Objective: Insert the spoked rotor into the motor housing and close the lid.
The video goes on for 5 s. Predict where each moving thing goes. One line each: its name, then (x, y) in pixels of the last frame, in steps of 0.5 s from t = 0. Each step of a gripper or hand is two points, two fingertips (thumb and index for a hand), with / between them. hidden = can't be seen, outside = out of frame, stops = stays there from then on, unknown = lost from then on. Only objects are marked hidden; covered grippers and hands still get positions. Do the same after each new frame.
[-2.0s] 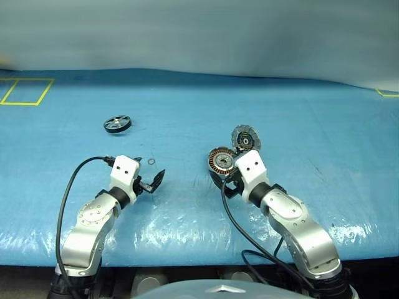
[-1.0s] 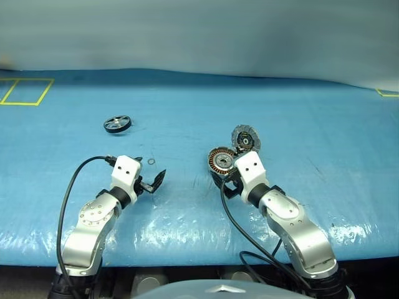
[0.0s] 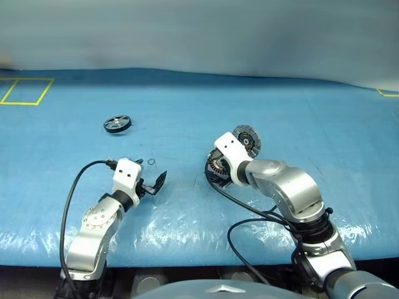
round motor housing with copper coils: (223, 161) (223, 161) (217, 161) (203, 171) (189, 184) stops
round metal motor lid: (246, 140) (246, 140) (235, 137) (211, 142) (191, 152) stops
left gripper: (143, 159)/(167, 171) (142, 161)/(166, 171) (137, 164)/(162, 173) (136, 161)/(161, 169) (135, 163)/(160, 171) (136, 163)/(161, 171) (138, 163)/(162, 173) (140, 156)/(163, 167) stops
right gripper: (205, 173)/(227, 154) (211, 172)/(229, 153) (208, 173)/(224, 152) (199, 186)/(207, 160) (188, 198)/(193, 169) (186, 198)/(193, 166) (186, 192)/(195, 164) (206, 184)/(226, 170) stops
human hand: outside outside outside outside outside outside outside (327, 145)/(328, 138) (163, 146)/(158, 142) (208, 144)/(209, 139) (234, 159)/(237, 153)

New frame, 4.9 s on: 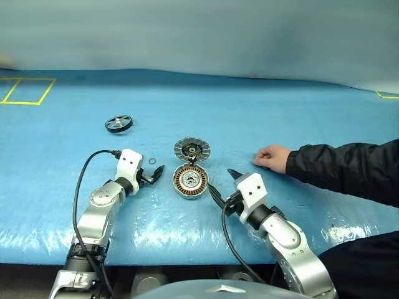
small metal washer: (152, 161) (152, 161) (150, 153) hidden hidden hidden hidden hidden hidden hidden hidden
left gripper: (142, 156)/(164, 165) (143, 156)/(165, 166) (144, 157)/(166, 166) (144, 157)/(166, 166) (145, 157)/(166, 167) (145, 159)/(166, 170) (146, 160)/(168, 174) (170, 175)/(189, 196) (179, 180)/(197, 204) (173, 178)/(192, 200) (165, 176)/(186, 196)
right gripper: (208, 183)/(227, 169) (206, 183)/(226, 168) (206, 182)/(226, 167) (206, 182)/(225, 168) (205, 183)/(224, 168) (212, 177)/(233, 165) (228, 169)/(251, 163) (231, 176)/(252, 172) (238, 181)/(249, 179) (213, 177)/(221, 171) (192, 177)/(197, 174)
human hand: (252, 162)/(257, 156) (159, 148)/(156, 141) (160, 151)/(157, 144) (167, 150)/(163, 146) (224, 161)/(223, 156) (297, 199)/(299, 194) outside outside outside outside outside

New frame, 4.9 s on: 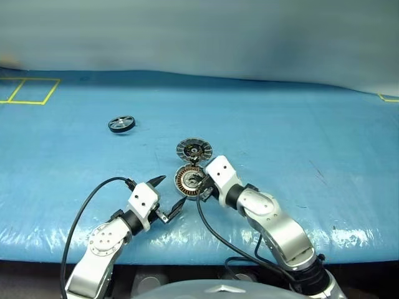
left gripper: (166, 176)/(187, 196) (163, 177)/(184, 197) (162, 178)/(184, 197) (162, 178)/(184, 197) (163, 178)/(184, 198) (165, 177)/(185, 198) (165, 177)/(185, 198) (166, 178)/(186, 198) (155, 183)/(176, 198) (131, 168)/(154, 180) (110, 140)/(132, 156)
right gripper: (193, 177)/(198, 174) (189, 179)/(193, 176) (187, 180)/(192, 176) (183, 179)/(193, 172) (182, 179)/(193, 170) (187, 180)/(190, 178) (188, 180)/(190, 178) (189, 181)/(191, 178) (193, 180)/(195, 177) (197, 179)/(199, 176) (200, 181)/(202, 179)

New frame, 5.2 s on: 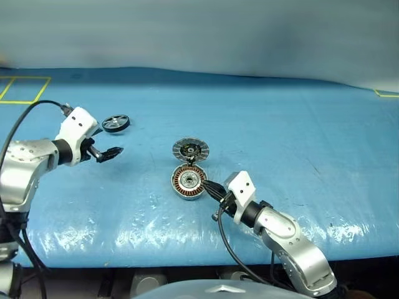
spoked rotor with black rim: (116, 123) (116, 123) (116, 123) (116, 123) (117, 125) (117, 126) (118, 128) (114, 130) (144, 139) (166, 152) (176, 162)
left gripper: (103, 130)/(123, 149) (97, 107)/(110, 124) (100, 109)/(114, 123) (112, 113)/(120, 116) (116, 117)/(121, 120) (118, 122)/(121, 125) (120, 126)/(122, 128) (116, 129)/(116, 132) (145, 136)/(145, 142) (166, 149)/(166, 155) (176, 158)/(175, 165)
right gripper: (202, 183)/(203, 181) (203, 185)/(204, 183) (204, 188)/(205, 186) (204, 186)/(205, 184) (205, 184)/(206, 182) (206, 183)/(207, 181) (206, 182)/(208, 180) (206, 182)/(207, 180) (207, 182)/(208, 180) (210, 186)/(211, 184) (212, 190)/(213, 188)

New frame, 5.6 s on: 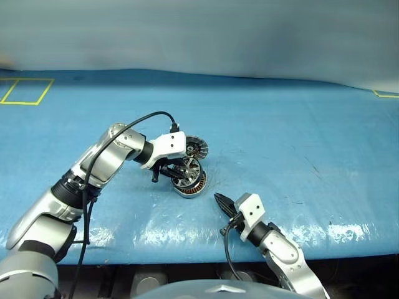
round metal motor lid: (191, 148) (189, 151) (189, 151) (190, 151) (190, 151) (186, 161) (184, 170) (185, 173) (187, 177) (186, 179) (184, 180)
spoked rotor with black rim: (187, 173) (183, 178) (186, 180) (187, 180) (187, 180) (185, 181) (185, 181) hidden hidden hidden hidden
left gripper: (188, 170)/(186, 176) (185, 175)/(183, 181) (190, 166)/(181, 190) (186, 145)/(185, 148) (192, 111)/(191, 113) (195, 144)/(194, 146) (190, 165)/(188, 167) (181, 174)/(181, 177) (172, 184)/(174, 186) (169, 191)/(171, 193) (168, 191)/(170, 193)
right gripper: (214, 195)/(215, 193) (213, 196)/(214, 194) (213, 196)/(214, 194) (214, 197)/(216, 196) (201, 198)/(202, 196) (200, 201)/(201, 199) (199, 196)/(202, 193) (194, 187)/(202, 179) (189, 178)/(202, 166) (179, 179)/(197, 162) (173, 184)/(191, 166)

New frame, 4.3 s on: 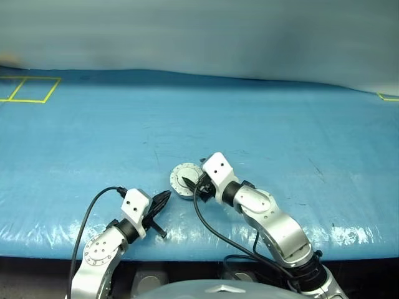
left gripper: (170, 191)/(171, 192) (168, 191)/(170, 193) (168, 192)/(170, 194) (169, 192)/(171, 194) (170, 194)/(172, 195) (171, 194)/(173, 196) (172, 196)/(174, 198) (173, 197)/(174, 199) (173, 199)/(175, 201) (153, 183)/(155, 185) (168, 166)/(169, 168)
right gripper: (182, 177)/(200, 159) (175, 183)/(192, 165) (173, 183)/(190, 166) (173, 183)/(189, 166) (175, 183)/(191, 166) (178, 184)/(193, 165) (181, 186)/(194, 167) (183, 189)/(194, 169) (182, 190)/(192, 170) (182, 186)/(196, 169) (182, 187)/(196, 169)

